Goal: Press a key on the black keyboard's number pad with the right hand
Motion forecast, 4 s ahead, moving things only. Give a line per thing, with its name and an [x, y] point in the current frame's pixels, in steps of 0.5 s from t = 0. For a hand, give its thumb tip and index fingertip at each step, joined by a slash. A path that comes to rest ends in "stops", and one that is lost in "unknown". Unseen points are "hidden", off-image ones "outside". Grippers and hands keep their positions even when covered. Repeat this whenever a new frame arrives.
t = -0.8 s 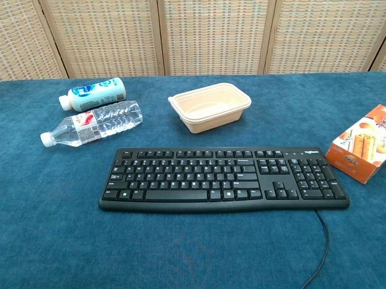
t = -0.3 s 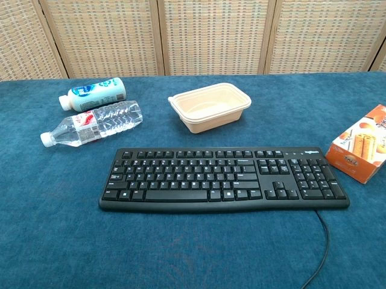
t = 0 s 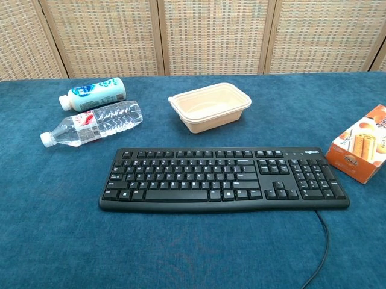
silver five-fingered robot hand: outside [369, 152]/[310, 138] [321, 169]/[280, 164] [313, 169]/[279, 167] [316, 168]/[286, 168] [311, 169]/[283, 169] [309, 169]/[283, 169] [307, 121]/[272, 122] outside

